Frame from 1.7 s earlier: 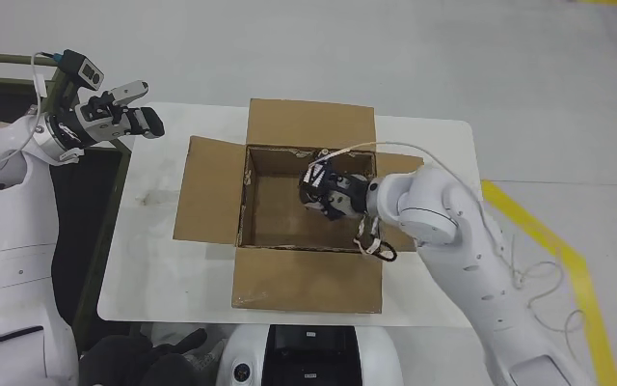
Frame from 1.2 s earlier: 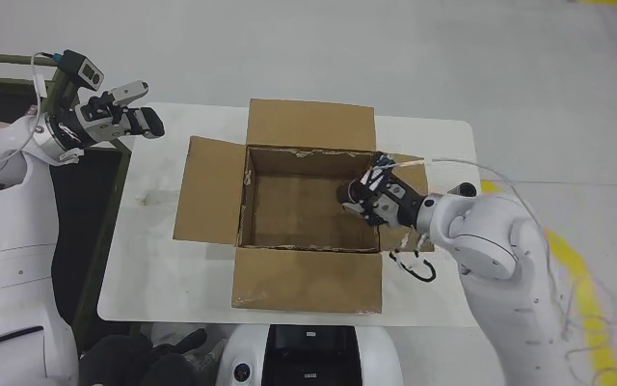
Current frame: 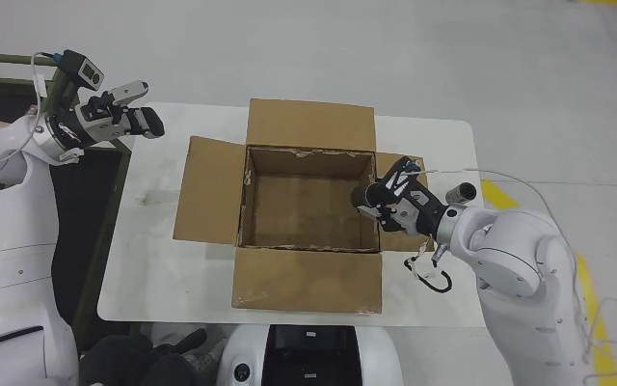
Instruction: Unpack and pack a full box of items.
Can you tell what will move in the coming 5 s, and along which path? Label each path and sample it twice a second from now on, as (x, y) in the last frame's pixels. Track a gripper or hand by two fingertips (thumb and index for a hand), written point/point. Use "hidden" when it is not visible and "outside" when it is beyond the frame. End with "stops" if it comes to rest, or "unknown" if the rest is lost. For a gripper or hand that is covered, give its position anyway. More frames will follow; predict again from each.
wide dark metal cylinder: (367, 197) (406, 203) (450, 214) (467, 226) (463, 238) (461, 242) stops
robot's right gripper: (359, 207)/(375, 187) (387, 213)/(404, 193) (442, 219)/(461, 206) (460, 236)/(479, 227) (453, 244)/(471, 236) (451, 243)/(468, 237) (448, 244)/(470, 237) (449, 255)/(496, 240) (445, 256)/(491, 242) (437, 250)/(482, 235) (446, 244)/(463, 238)

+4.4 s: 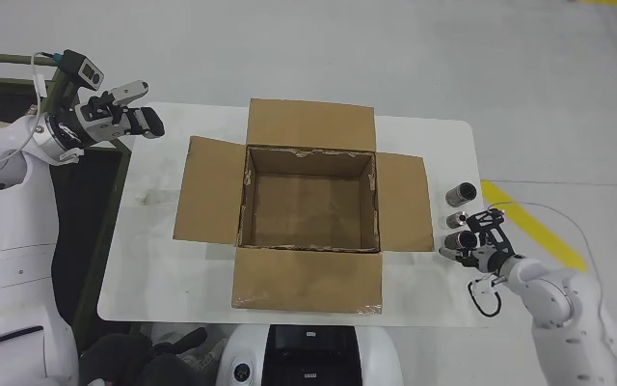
wide dark metal cylinder: (461, 241) (459, 241) (462, 241) (475, 237) (484, 224) (425, 207) (364, 196) (318, 194) (293, 196) (282, 199) (280, 201)
robot's right gripper: (438, 251)/(483, 236) (442, 245)/(467, 236) (448, 244)/(465, 238) (462, 243)/(480, 236) (469, 230)/(489, 219) (419, 214)/(438, 197) (349, 206)/(365, 186) (306, 207)/(318, 186) (287, 206)/(297, 186) (277, 209)/(286, 190) (273, 210)/(282, 193)

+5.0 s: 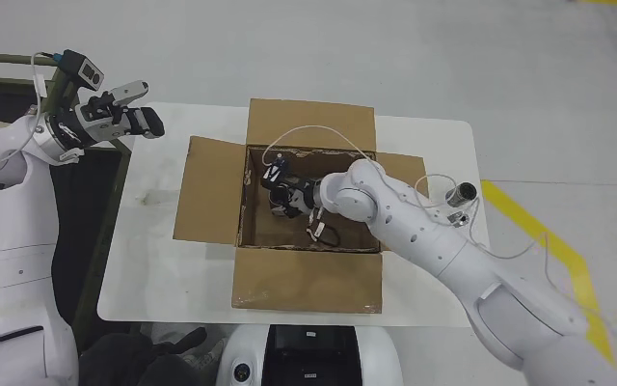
robot's right gripper: (273, 210)/(282, 193) (271, 214)/(282, 195) (264, 221)/(288, 178) (264, 220)/(289, 170) (301, 210)/(333, 157) (365, 192)/(408, 154) (427, 192)/(475, 170) (450, 211)/(497, 198) (445, 217)/(491, 209) (435, 220)/(479, 214) (438, 220)/(469, 215)

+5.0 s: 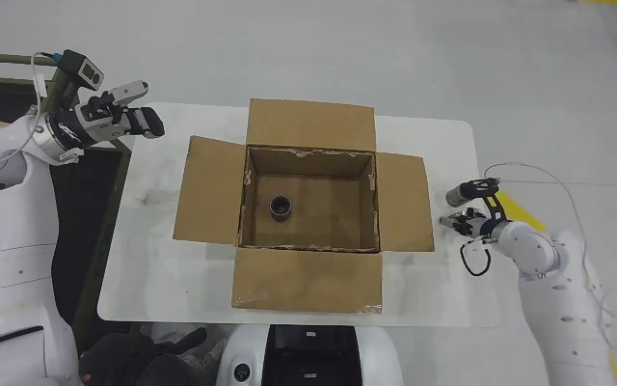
small silver metal bushing: (458, 220) (456, 218) (477, 211) (491, 182) (407, 183) (331, 187) (310, 194) (306, 196) (306, 198) (307, 201) (307, 203)
robot's right gripper: (438, 220)/(469, 215) (448, 215)/(458, 213) (469, 208)/(482, 206) (482, 179)/(498, 175) (404, 178)/(418, 168) (319, 192)/(329, 179) (298, 199)/(306, 186) (297, 197)/(305, 186) (297, 197)/(305, 187) (298, 204)/(306, 194) (298, 204)/(306, 195)

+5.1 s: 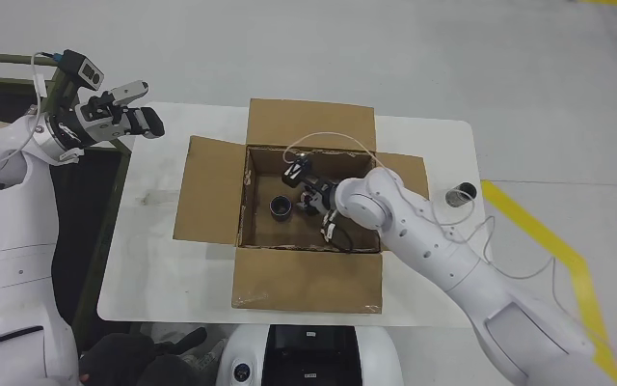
robot's right gripper: (298, 204)/(306, 195) (294, 211)/(310, 191) (291, 205)/(312, 179) (299, 204)/(323, 171) (339, 184)/(371, 153) (392, 172)/(429, 152) (427, 175)/(467, 163) (446, 182)/(485, 177) (448, 185)/(498, 184) (441, 190)/(489, 190) (439, 190)/(484, 190)

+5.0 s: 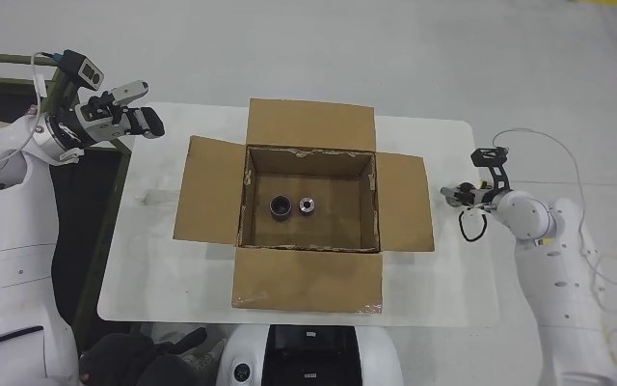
tall gray metal cylinder: (461, 195) (460, 194) (463, 190) (469, 178) (462, 161) (410, 167) (367, 185) (342, 196) (336, 200) stops
robot's right gripper: (439, 190)/(484, 190) (450, 189)/(467, 189) (454, 184)/(472, 183) (461, 173)/(480, 171) (452, 158)/(475, 152) (400, 168)/(422, 155) (346, 184)/(365, 167) (328, 197)/(345, 181) (318, 200)/(334, 186) (321, 199)/(337, 187) (320, 202)/(336, 191)

